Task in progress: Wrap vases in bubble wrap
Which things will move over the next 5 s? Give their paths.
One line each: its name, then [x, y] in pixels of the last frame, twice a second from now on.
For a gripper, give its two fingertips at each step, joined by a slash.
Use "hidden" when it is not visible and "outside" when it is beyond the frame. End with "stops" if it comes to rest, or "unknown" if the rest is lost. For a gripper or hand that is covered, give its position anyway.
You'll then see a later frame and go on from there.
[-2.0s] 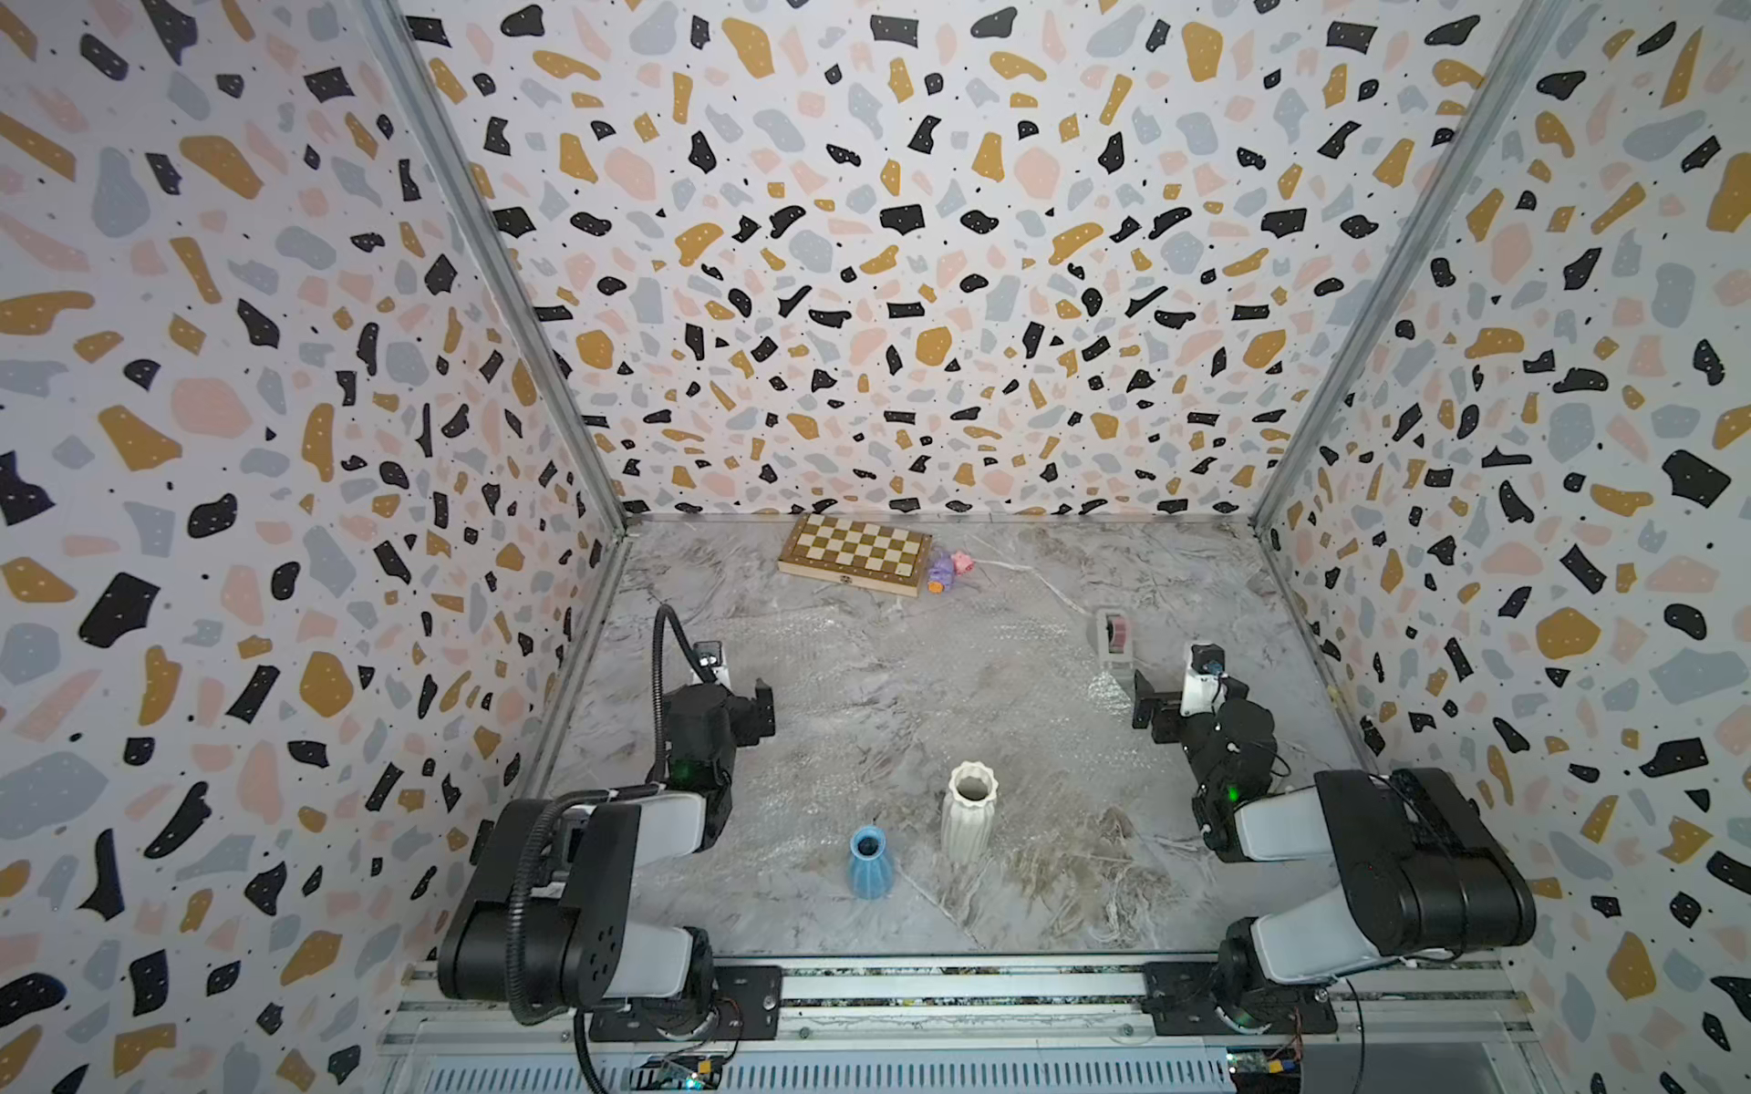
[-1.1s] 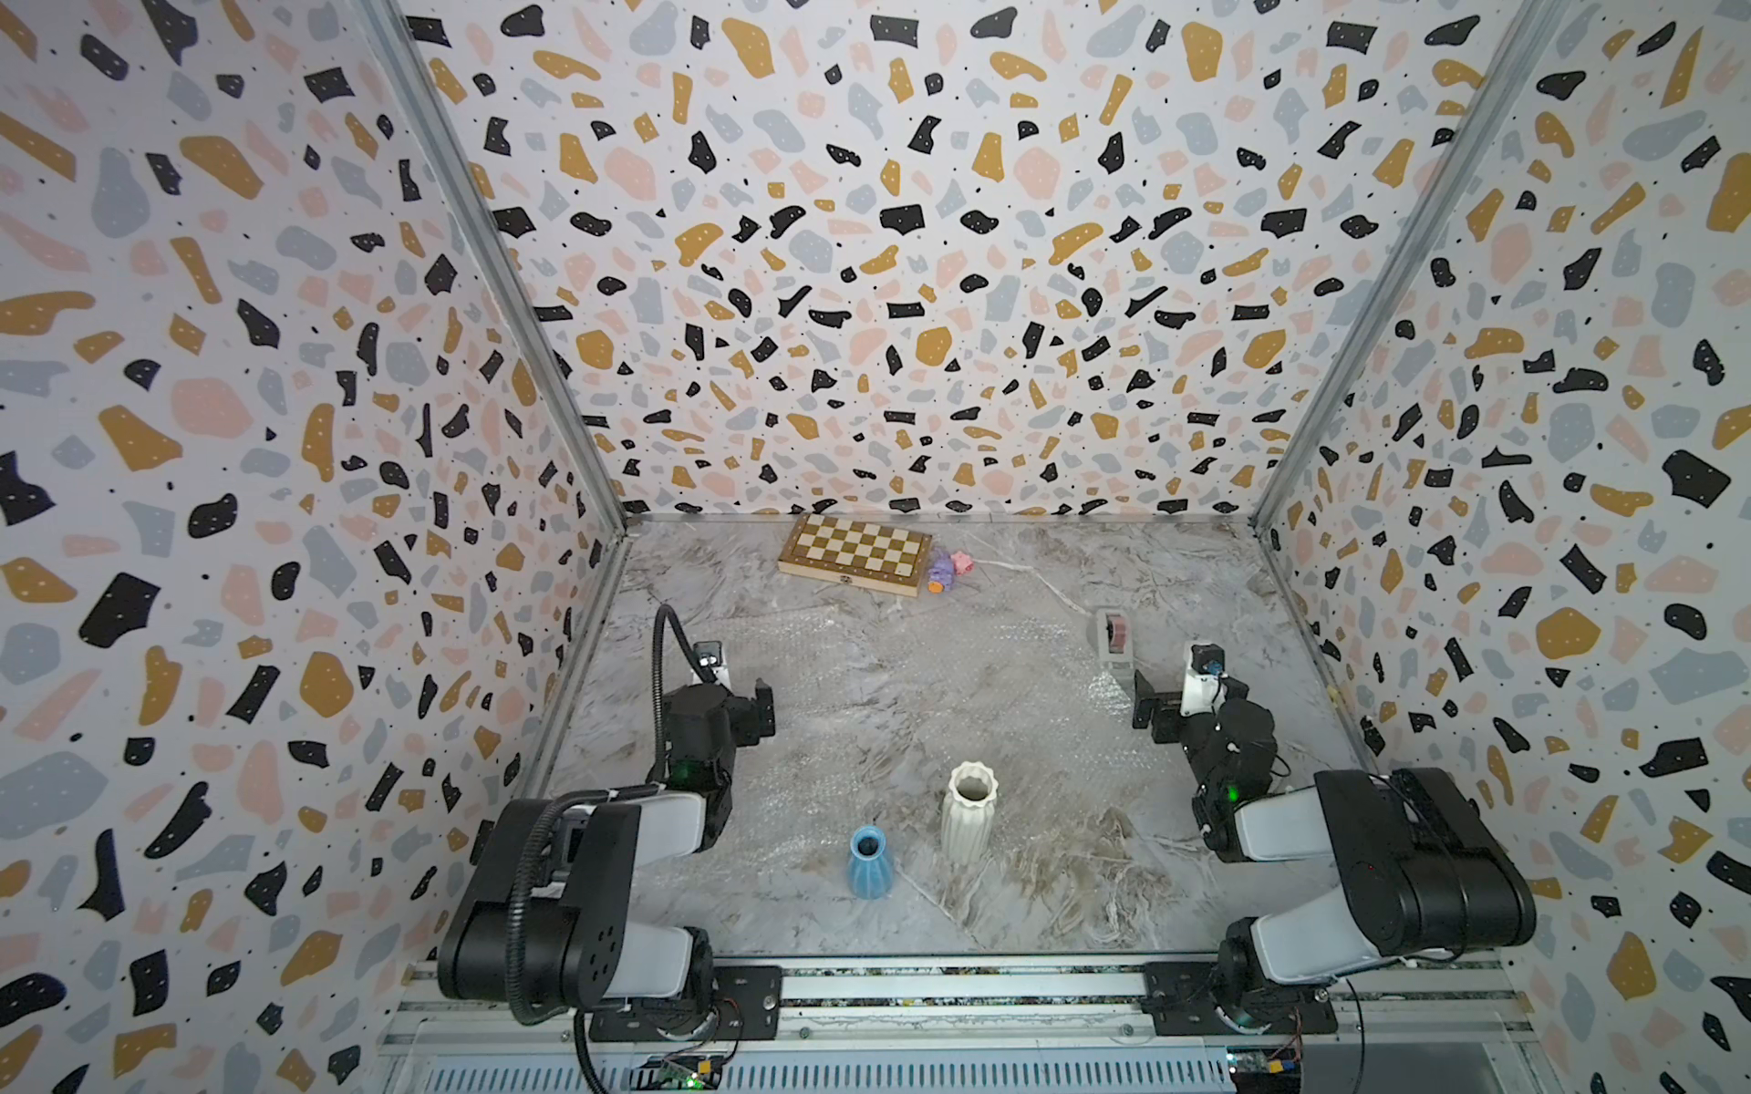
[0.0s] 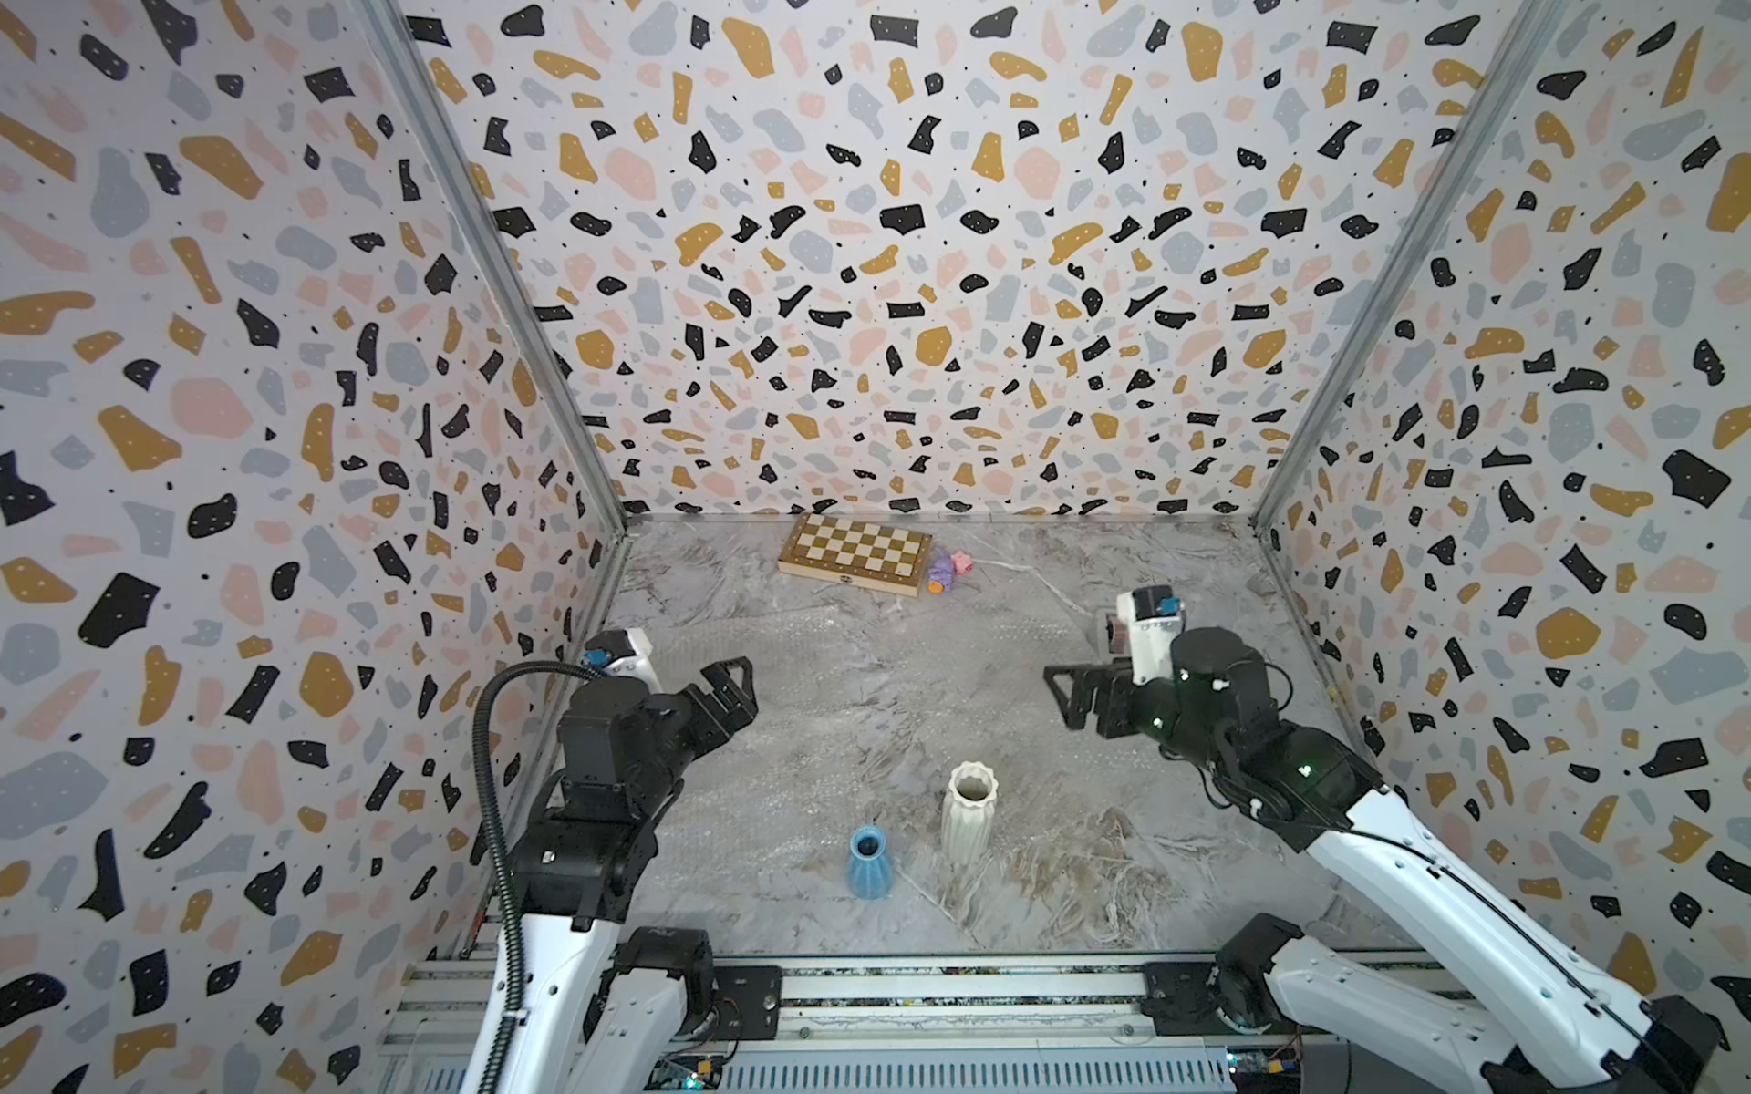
white ribbed vase: [968, 810] [968, 810] hidden [988, 730] [1026, 754] [1049, 766] stops
left gripper: [744, 659]/[750, 703] [835, 744]/[818, 788] [854, 744]/[840, 785] [864, 728]/[842, 777] [949, 740]/[923, 787] [1014, 755]/[1014, 795] [1033, 764]/[1049, 807] [1032, 763]/[1048, 807] [1032, 758]/[1048, 802] [1036, 748]/[1057, 790] [1035, 737]/[1056, 778]
right gripper: [1045, 670]/[1067, 722] [941, 826]/[963, 883] [944, 796]/[963, 845] [979, 722]/[1006, 765] [1040, 716]/[1075, 755] [1062, 728]/[1101, 767] [1068, 728]/[1102, 769] [1082, 730]/[1105, 771] [1095, 773]/[1122, 809] [1088, 789]/[1108, 815] [1091, 793]/[1101, 803]

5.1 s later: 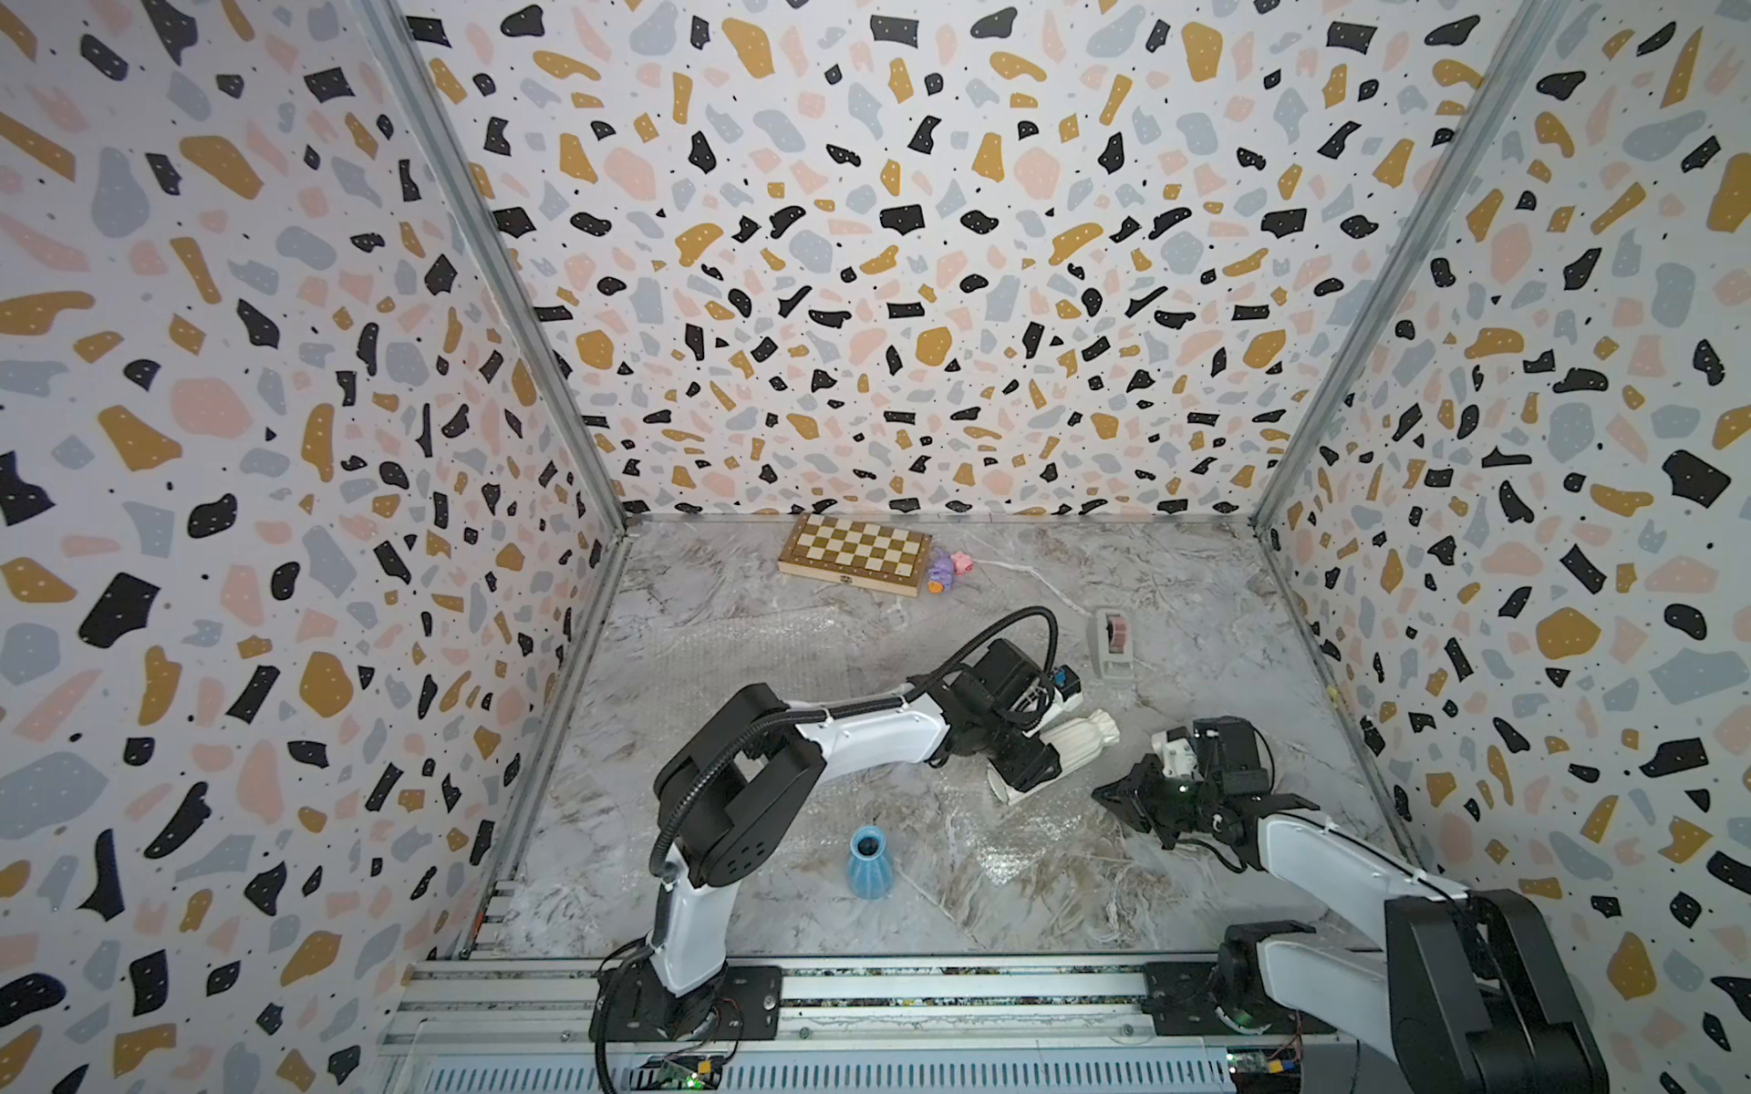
white ribbed vase: [1053, 755] [1064, 766] [1064, 759] [1060, 753] [1061, 750] [1065, 747] [1062, 749] [1056, 753] [1062, 760] [1085, 768] [1092, 764]
left gripper: [1034, 736]/[1056, 777] [1040, 744]/[1056, 782] [1046, 751]/[1058, 789] [1045, 746]/[1038, 779] [1042, 747]/[1027, 777] [1042, 755]/[1029, 785] [1040, 755]/[1026, 785] [1036, 755]/[1022, 785] [1041, 765]/[1025, 797] [1081, 808]/[1059, 848] [1090, 816]/[1068, 859]
right gripper: [1092, 793]/[1100, 801] [1094, 771]/[1103, 779] [1078, 742]/[1087, 750] [1063, 726]/[1071, 736] [1064, 707]/[1081, 728] [1077, 682]/[1108, 718] [1067, 697]/[1101, 734] [1042, 717]/[1077, 753] [1047, 718]/[1079, 747] [1074, 721]/[1094, 749] [1069, 718]/[1097, 745]

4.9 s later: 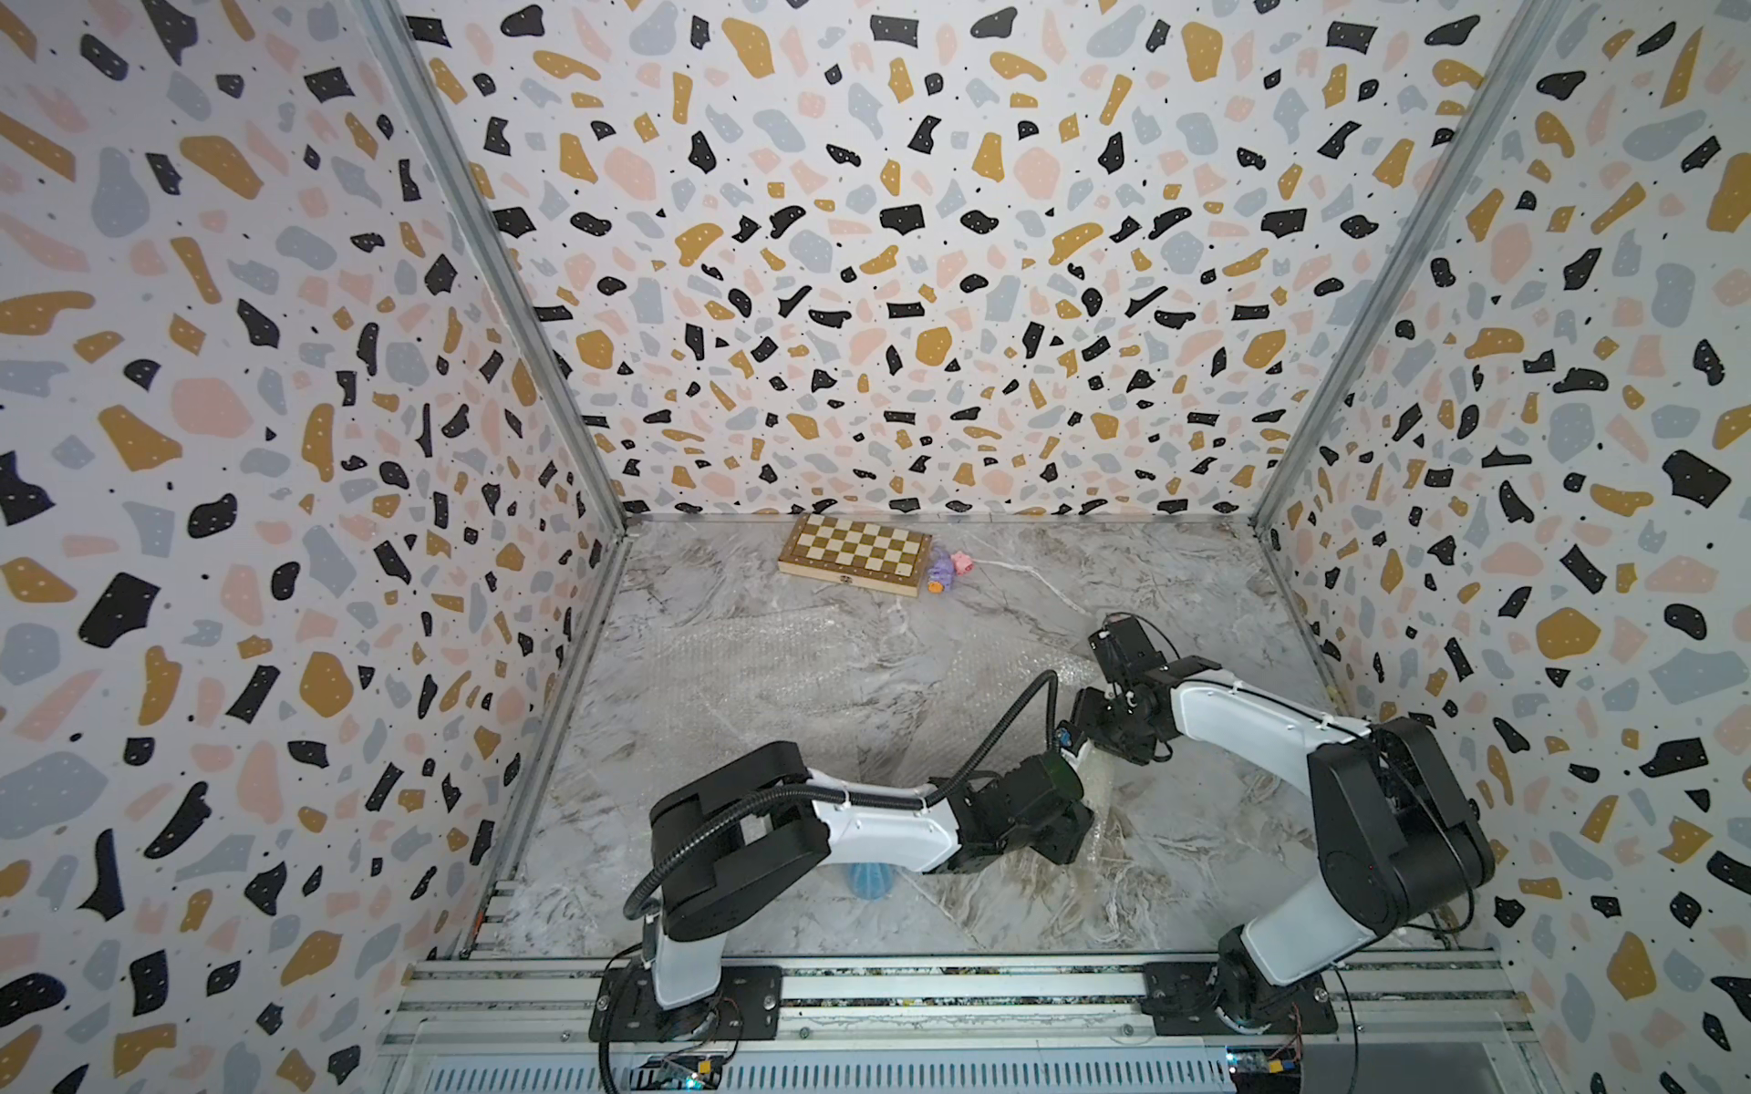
white ribbed vase: [1092, 766] [1092, 758] [1089, 744] [1089, 744] [1115, 753] [1126, 757] [1124, 755] [1124, 758] [1133, 749] [1125, 747] [1118, 743]
left gripper: [1092, 815]/[1070, 859] [1084, 818]/[1061, 859] [1075, 807]/[1053, 853] [1077, 811]/[1056, 856] [1063, 762]/[1043, 806] [1092, 704]/[1072, 740] [1135, 667]/[1113, 697] [1111, 678]/[1094, 706] [1059, 697]/[1042, 725] [1071, 750]/[1050, 778] [1094, 784]/[1070, 811]
right gripper: [1070, 719]/[1094, 747] [1067, 714]/[1105, 738] [1072, 741]/[1113, 779] [1068, 741]/[1109, 773] [1093, 750]/[1126, 773] [1099, 755]/[1132, 774] [1097, 755]/[1130, 774] [1097, 758]/[1130, 774] [1108, 749]/[1146, 766] [1091, 753]/[1143, 764] [1079, 745]/[1137, 755]

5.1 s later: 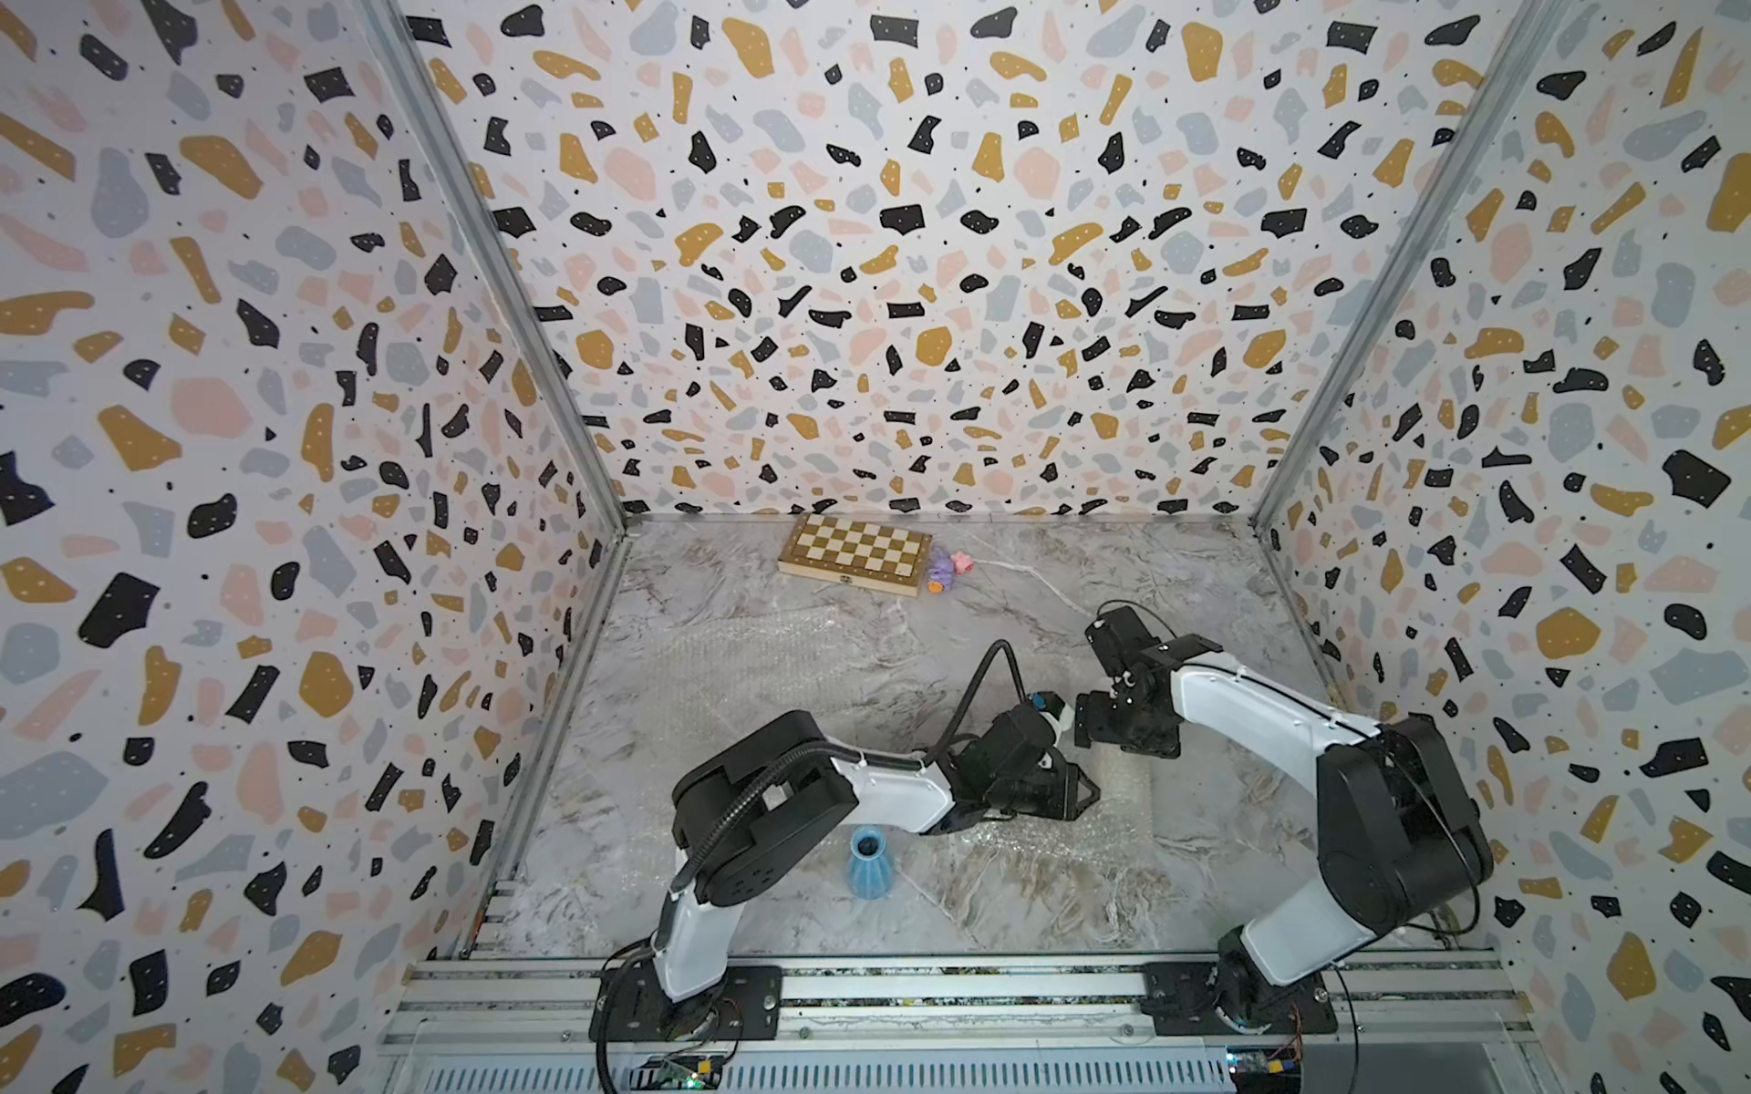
left gripper: [1100, 788]/[1075, 815] [1104, 795]/[1082, 822] [1099, 796]/[1079, 823] [1091, 788]/[1071, 816] [1086, 757]/[1066, 783] [1079, 733]/[1063, 758] [1046, 727]/[1031, 752] [1028, 701]/[1011, 727] [1059, 697]/[1043, 723] [1086, 722]/[1072, 744] [1084, 714]/[1072, 738]

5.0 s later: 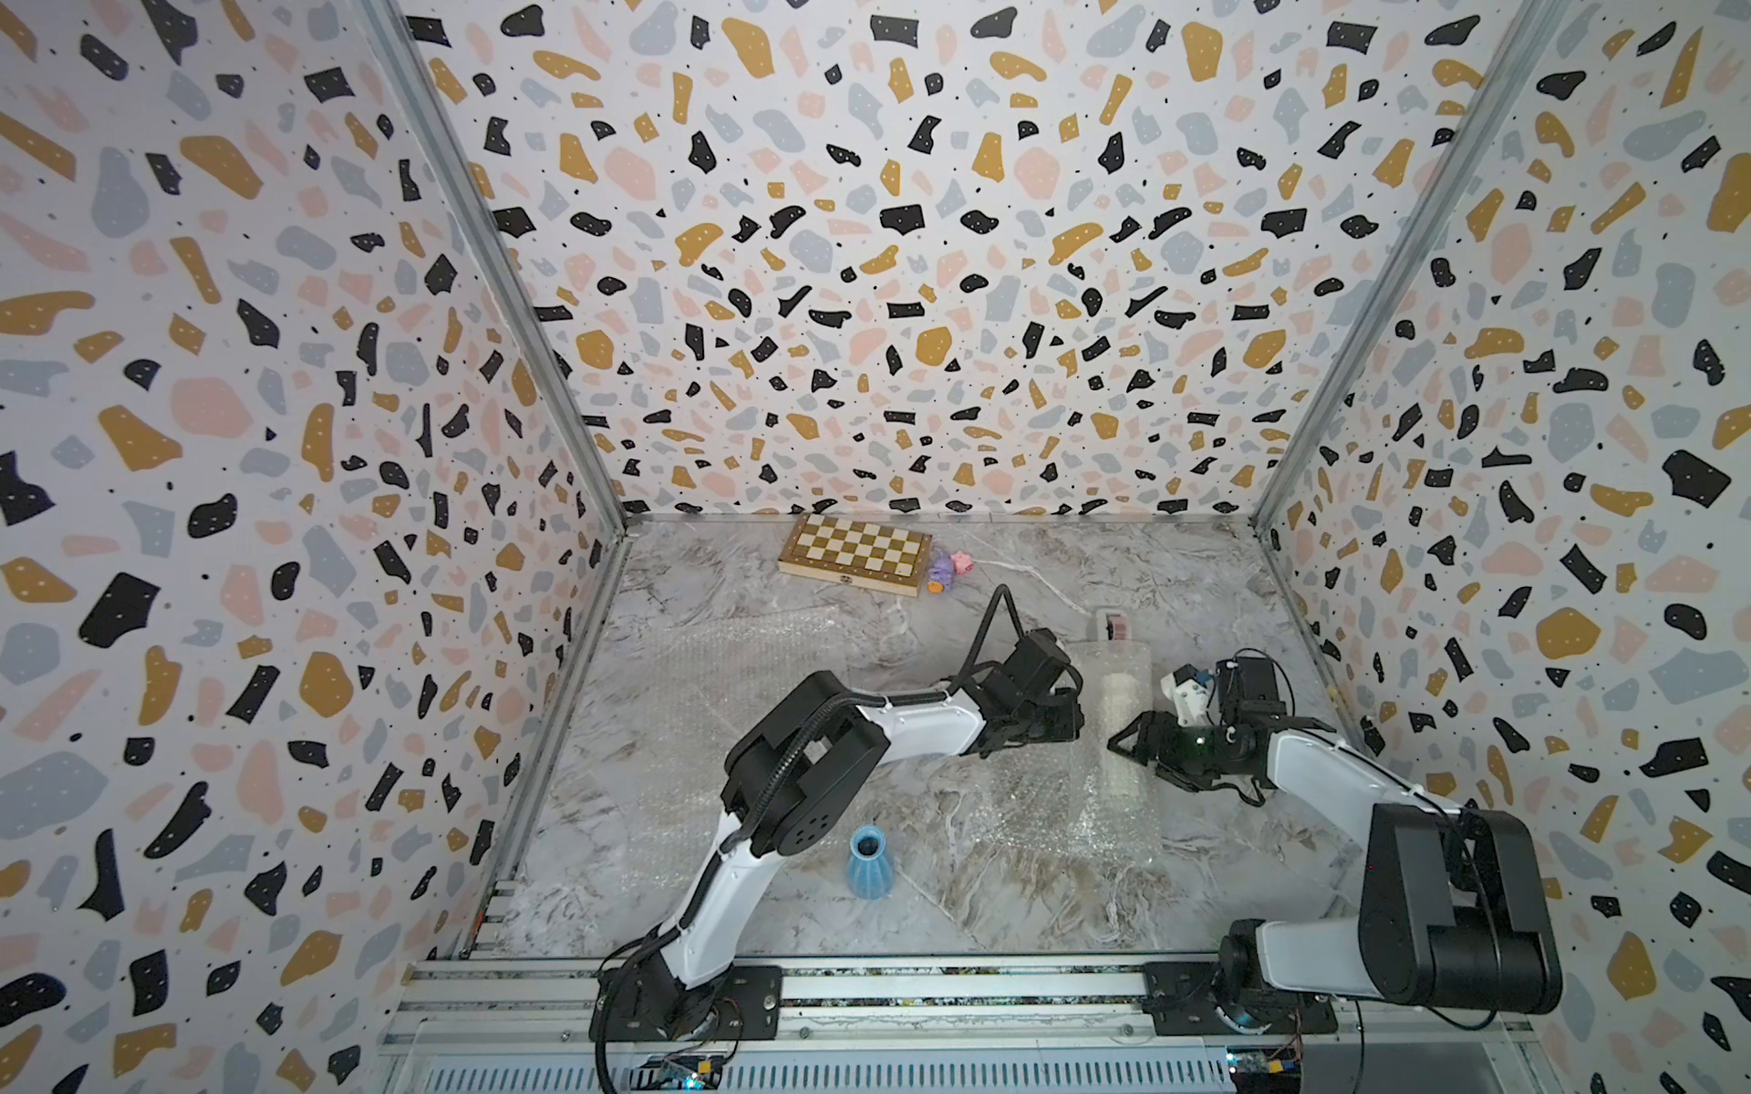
left gripper: [1084, 714]/[1072, 738] [1097, 722]/[1089, 747] [1102, 727]/[1092, 752] [1096, 715]/[1084, 740] [1076, 682]/[1061, 709] [1092, 682]/[1074, 712] [1107, 692]/[1088, 722] [1119, 702]/[1097, 728] [1121, 706]/[1096, 728] [1114, 706]/[1089, 728] [1086, 706]/[1064, 728]
right gripper: [1108, 744]/[1149, 769] [1108, 738]/[1149, 766] [1106, 756]/[1140, 778] [1098, 770]/[1133, 784] [1084, 778]/[1128, 783] [1083, 784]/[1129, 787] [1081, 785]/[1127, 788] [1094, 759]/[1134, 776] [1098, 748]/[1134, 773] [1087, 760]/[1122, 782] [1079, 760]/[1108, 778]

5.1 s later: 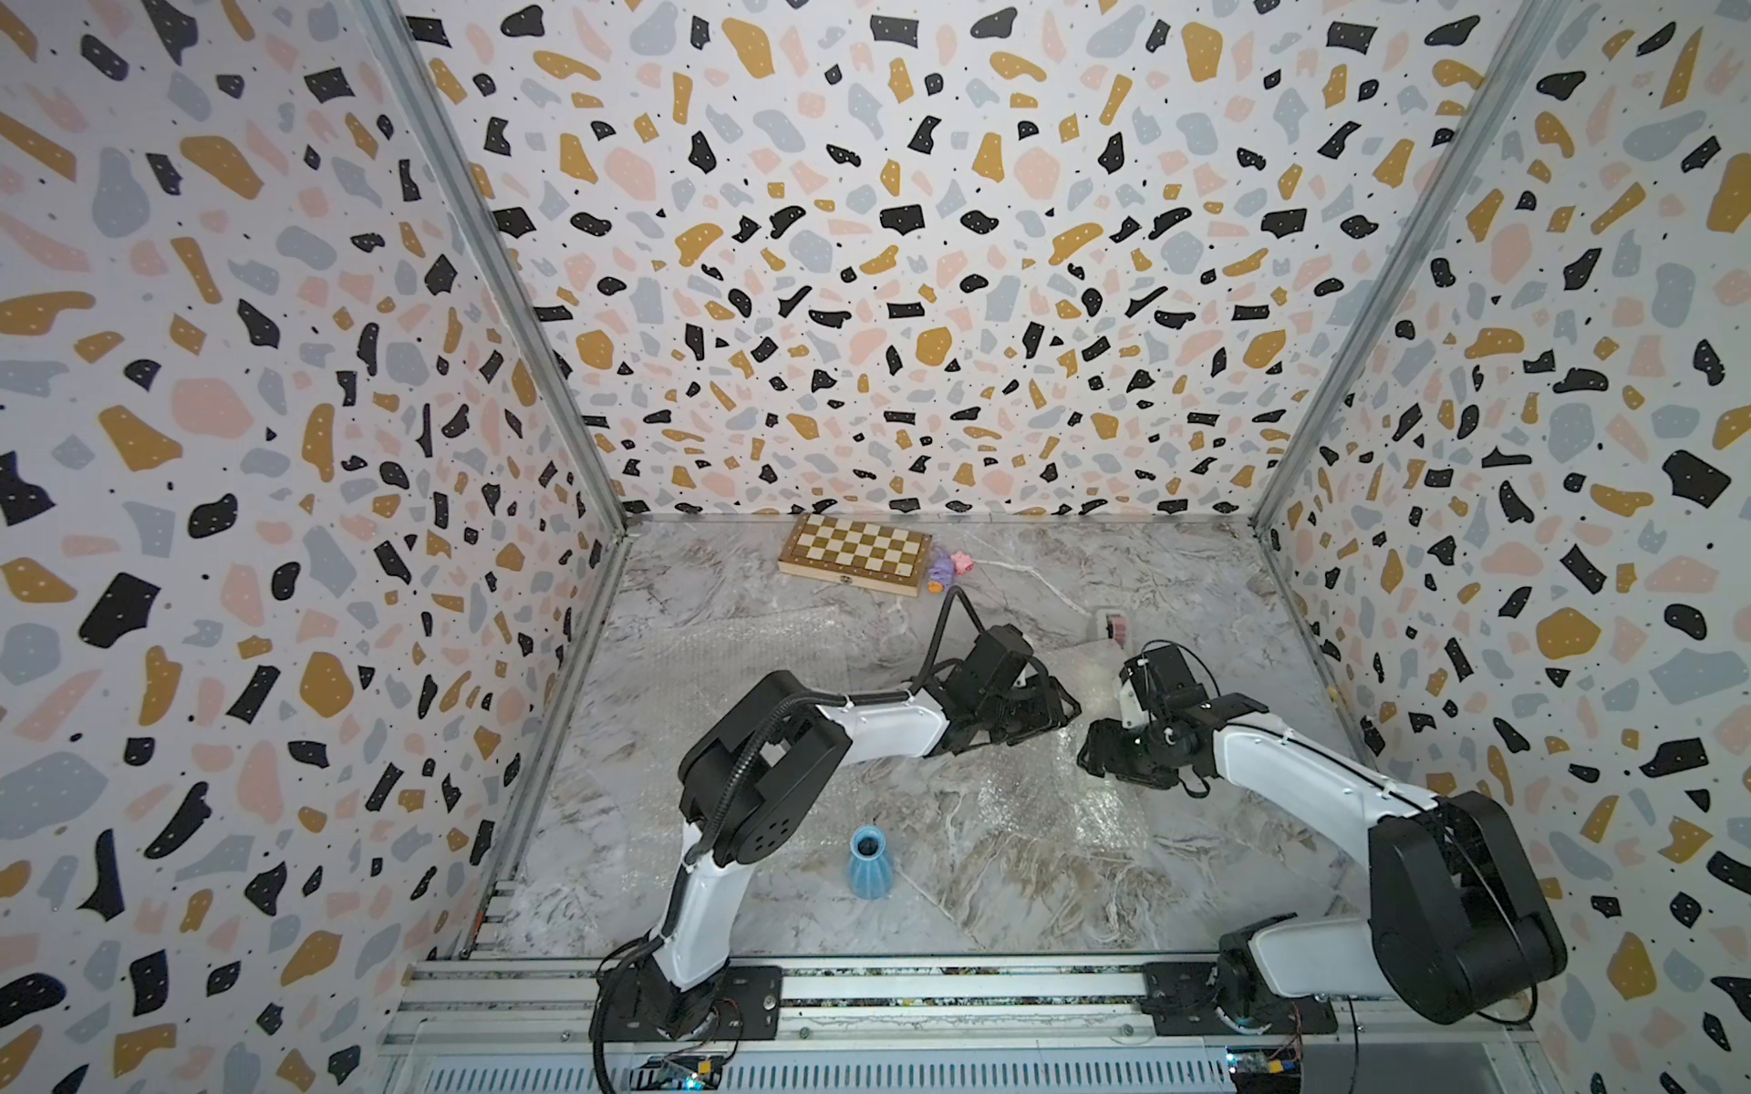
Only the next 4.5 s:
left gripper: [1081, 706]/[1059, 728] [1090, 713]/[1071, 735] [1084, 697]/[1069, 720] [1103, 680]/[1087, 703] [1098, 688]/[1082, 710] [1063, 705]/[1047, 727] [1055, 712]/[1038, 734] [1055, 717]/[1039, 738] [1065, 717]/[1048, 738] [1072, 717]/[1056, 738]

